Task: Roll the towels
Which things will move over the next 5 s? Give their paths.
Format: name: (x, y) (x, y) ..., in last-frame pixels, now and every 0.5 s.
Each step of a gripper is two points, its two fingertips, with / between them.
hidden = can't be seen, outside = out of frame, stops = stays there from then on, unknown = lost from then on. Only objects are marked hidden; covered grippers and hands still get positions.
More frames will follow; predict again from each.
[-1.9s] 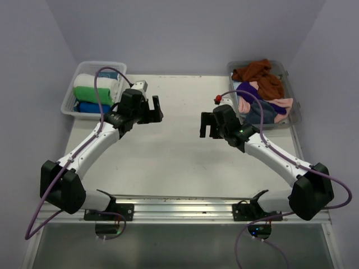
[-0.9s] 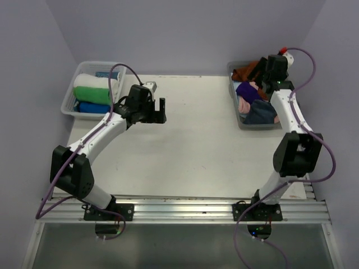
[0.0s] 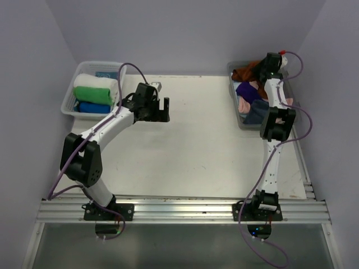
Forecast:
brown towel: (261, 78) (260, 76) (250, 68) (199, 118) (184, 148) (181, 155) (181, 141) (169, 93) (177, 130) (180, 141) (180, 141)
robot's left gripper: (151, 119)/(169, 120) (152, 119)/(169, 120) (147, 115)/(165, 116) (114, 112)/(134, 107) (127, 128)/(146, 125) (155, 164)/(170, 165) (161, 152)/(161, 152) (130, 88)/(130, 88) (128, 101)/(145, 99) (121, 141)/(135, 137) (118, 158)/(129, 152)
robot's right gripper: (253, 70)/(257, 75) (260, 68)/(260, 68) (247, 54)/(247, 54) (194, 98)/(194, 98) (184, 142)/(199, 138) (211, 141)/(224, 143) (211, 134)/(211, 134) (220, 76)/(220, 76) (220, 140)/(228, 142) (223, 148)/(231, 151) (222, 150)/(229, 152)

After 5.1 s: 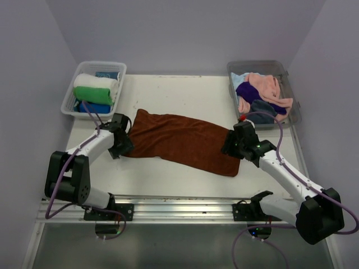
brown towel: (180, 141) (181, 141) (181, 141) (181, 140) (180, 120) (178, 131) (174, 145) (174, 148) (174, 149) (174, 153) (174, 155)
robot's left gripper: (119, 157)/(129, 151) (125, 153)/(125, 153) (124, 152)/(124, 152) (124, 149)/(124, 149) (114, 99)/(114, 99) (88, 104)/(88, 104) (80, 120)/(80, 120) (119, 127)/(119, 127) (117, 126)/(117, 126) (116, 149)/(116, 149) (117, 156)/(117, 156)
robot's right gripper: (222, 150)/(229, 152) (225, 156)/(233, 159) (229, 170)/(236, 176) (232, 168)/(232, 168) (241, 112)/(241, 112) (264, 120)/(264, 120) (261, 136)/(261, 136) (232, 131)/(232, 131) (234, 129)/(234, 129) (233, 155)/(233, 155) (233, 160)/(233, 160)

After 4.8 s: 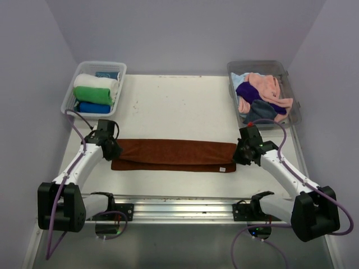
brown towel: (174, 155) (174, 156) (174, 156) (174, 156) (174, 156) (173, 156) (173, 156) (173, 156) (171, 156) (159, 153) (159, 151)
robot's left gripper: (117, 155)/(117, 155) (116, 154)/(116, 154) (118, 164)/(118, 164) (112, 163)/(119, 157) (113, 158)/(120, 153) (114, 159)/(121, 154) (108, 153)/(115, 148) (109, 159)/(116, 154) (112, 154)/(112, 154) (97, 130)/(97, 130) (126, 121)/(126, 121)
robot's right gripper: (233, 160)/(233, 160) (234, 159)/(234, 159) (234, 164)/(234, 164) (233, 161)/(241, 165) (230, 156)/(231, 156) (229, 164)/(231, 164) (230, 163)/(232, 163) (230, 163)/(233, 163) (231, 162)/(233, 162) (227, 159)/(231, 160) (214, 153)/(218, 154)

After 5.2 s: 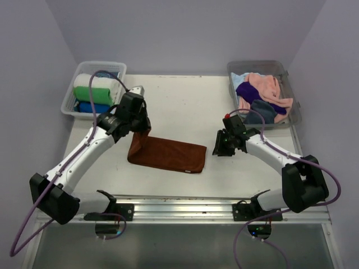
brown towel: (165, 152) (170, 155) (173, 156) (173, 157) (174, 157) (175, 157) stops
robot's left gripper: (149, 125)/(149, 125) (175, 138)/(175, 138) (187, 142)/(187, 142) (189, 143)/(189, 143) (196, 151)/(196, 151) (199, 151)/(199, 151) (197, 148)/(209, 151) (161, 138)/(171, 137) (154, 152)/(162, 151) stops
robot's right gripper: (213, 154)/(217, 154) (214, 155)/(218, 156) (213, 157)/(217, 158) (205, 158)/(207, 159) (203, 157)/(203, 157) (203, 156)/(203, 156) (210, 158)/(213, 159) (207, 149)/(213, 150) (202, 149)/(205, 149) (208, 145)/(208, 145) (211, 148)/(218, 150)

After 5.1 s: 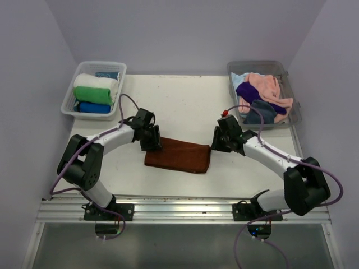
brown towel: (178, 155) (176, 155) (174, 153) (173, 149) (171, 144) (174, 141) stops
robot's left gripper: (154, 150)/(162, 148) (157, 141)/(165, 140) (147, 156)/(156, 153) (153, 148)/(159, 147) (153, 158)/(159, 157) (156, 151)/(161, 151) (158, 161)/(159, 161) (154, 161)/(161, 160) (153, 172)/(161, 170) (159, 170)/(161, 169) (161, 160)/(161, 160)
robot's right gripper: (212, 147)/(217, 148) (204, 163)/(205, 163) (198, 136)/(200, 136) (197, 132)/(200, 132) (189, 131)/(191, 131) (191, 130)/(196, 130) (181, 165)/(181, 165) (190, 164)/(191, 164) (190, 171)/(196, 170) (191, 170)/(192, 170) (190, 162)/(190, 162)

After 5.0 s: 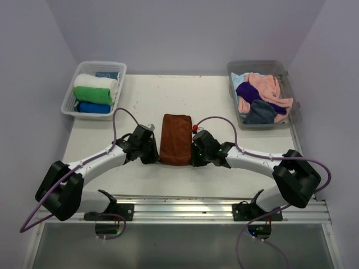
brown towel: (176, 140) (176, 136) (177, 134) (177, 134) (177, 134) (177, 134) (180, 138) (185, 148) stops
robot's left gripper: (161, 161)/(161, 161) (161, 148)/(161, 148) (161, 145)/(163, 144) (165, 136)/(167, 135) (171, 146)/(172, 146) (171, 145)/(172, 145) (169, 146)/(170, 146) (170, 147)/(171, 147) (173, 148)/(174, 148) (172, 147)/(174, 147) (158, 135)/(164, 132)
robot's right gripper: (190, 163)/(190, 163) (188, 148)/(188, 148) (190, 145)/(190, 145) (190, 144)/(190, 144) (188, 139)/(192, 139) (186, 144)/(188, 143) (186, 151)/(187, 151) (184, 159)/(188, 157) (175, 166)/(183, 157) (179, 160)/(180, 159) (176, 159)/(176, 159)

